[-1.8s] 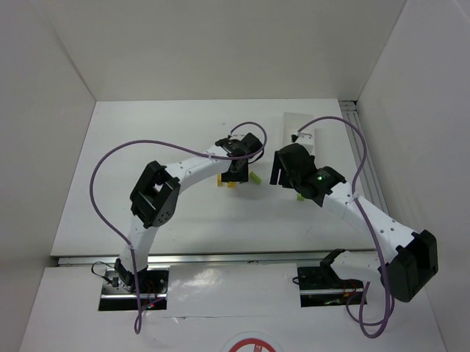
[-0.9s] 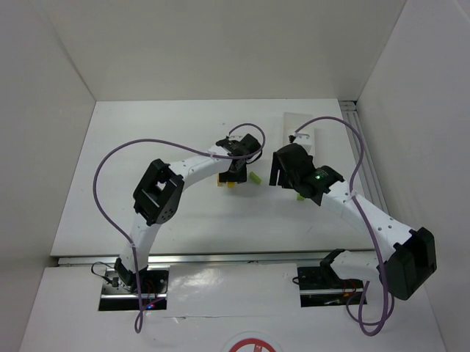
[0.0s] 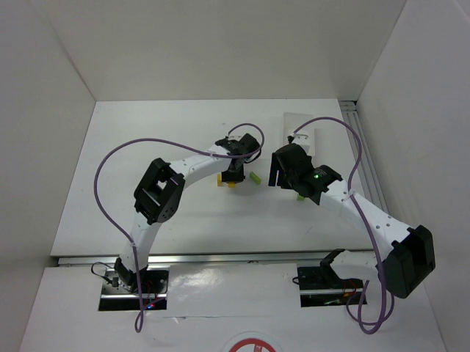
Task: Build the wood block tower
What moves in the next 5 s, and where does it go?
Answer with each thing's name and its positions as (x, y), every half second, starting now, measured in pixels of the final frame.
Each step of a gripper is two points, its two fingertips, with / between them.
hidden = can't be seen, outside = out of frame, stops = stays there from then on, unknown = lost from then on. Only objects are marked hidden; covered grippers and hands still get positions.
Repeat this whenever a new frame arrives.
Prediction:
yellow cube: (231, 183) (231, 169) (226, 171) (220, 173) stops
robot's left gripper: (228, 182)/(234, 182) (227, 167)/(234, 166) (219, 166)/(226, 166) (215, 173)/(221, 172) (215, 172)/(221, 172) (216, 172)/(222, 172) (215, 172)/(222, 171) (214, 174)/(221, 174) (215, 174)/(221, 174) (212, 174)/(225, 174) (211, 174)/(226, 173)

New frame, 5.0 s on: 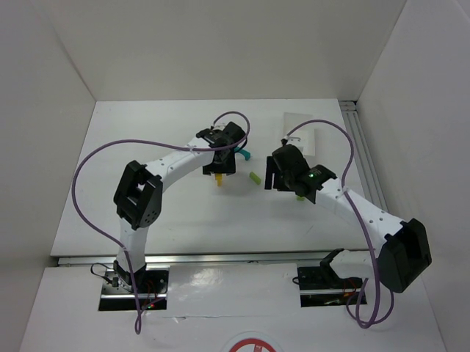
long green block: (255, 177) hidden (255, 176) (256, 166) (259, 158) (258, 161) (255, 157) (253, 157) (253, 158) (251, 161) (253, 165)
robot's left gripper: (211, 174)/(226, 173) (191, 143)/(209, 140) (184, 155)/(202, 152) (192, 157)/(209, 156) (228, 163)/(238, 165) (245, 170)/(249, 170) (250, 168)/(252, 167) (253, 169)/(254, 168) (253, 168)/(253, 168) (248, 170)/(248, 169) (242, 167)/(242, 167)
robot's right gripper: (268, 182)/(287, 183) (251, 184)/(266, 179) (255, 176)/(261, 173) (254, 160)/(256, 159) (258, 160)/(260, 160) (258, 154)/(259, 154) (255, 152)/(256, 152) (253, 152)/(254, 152) (252, 153)/(254, 153) (253, 157)/(254, 157) (256, 162)/(258, 162)

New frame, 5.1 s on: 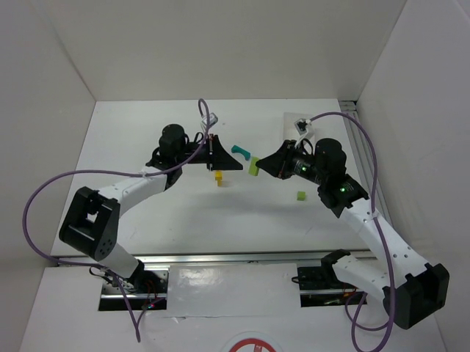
robot's left gripper: (242, 167)/(242, 167) (240, 168)/(240, 168) (207, 142)/(207, 142) (178, 143)/(178, 143) (174, 147)/(174, 147) stops
robot's right gripper: (257, 162)/(259, 162) (259, 156)/(261, 156) (257, 171)/(260, 171) (249, 174)/(252, 174) (242, 174)/(245, 174) (236, 174)/(239, 174) (235, 175)/(238, 174) (237, 176)/(239, 176) stops

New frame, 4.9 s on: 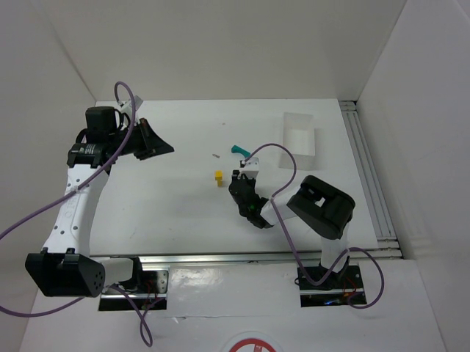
robot's right gripper: (235, 177)/(242, 177) (238, 178)/(242, 178) (236, 180)/(240, 180) (234, 179)/(238, 179) (234, 179)/(240, 179) (232, 179)/(241, 179) (229, 180)/(240, 180) (232, 179)/(245, 178) (278, 158)/(296, 164) (295, 191)/(315, 199) (295, 195)/(311, 199)

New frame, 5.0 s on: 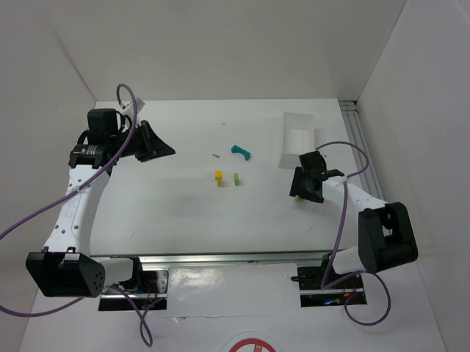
robot's right gripper: (295, 195)/(311, 199) (298, 195)/(306, 197) (287, 188)/(293, 189) (242, 173)/(249, 173) (233, 172)/(240, 172) (233, 174)/(239, 173) (234, 174)/(240, 174) stops

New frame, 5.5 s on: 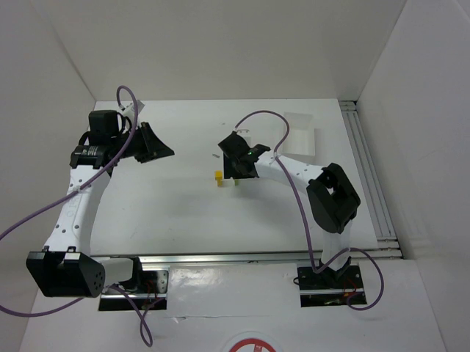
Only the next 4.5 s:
teal arch block: hidden hidden (241, 152) (241, 152) (241, 152) (242, 147) (245, 139) (243, 139) (239, 144) (232, 144)
robot's left gripper: (172, 152)/(173, 151) (172, 152)/(173, 151) (173, 154)/(173, 153) (170, 154)/(174, 153) (170, 154)/(173, 153) (170, 155)/(174, 153) (170, 154)/(174, 152) (180, 155)/(186, 153) (201, 160)/(207, 159) (196, 146)/(207, 144)
robot's right gripper: (229, 175)/(243, 175) (221, 156)/(242, 155) (241, 145)/(257, 142) (239, 150)/(253, 145) (236, 152)/(247, 148) (240, 150)/(243, 149) (245, 145)/(247, 145) (248, 131)/(250, 130) (242, 145)/(243, 145) (232, 143)/(234, 143)

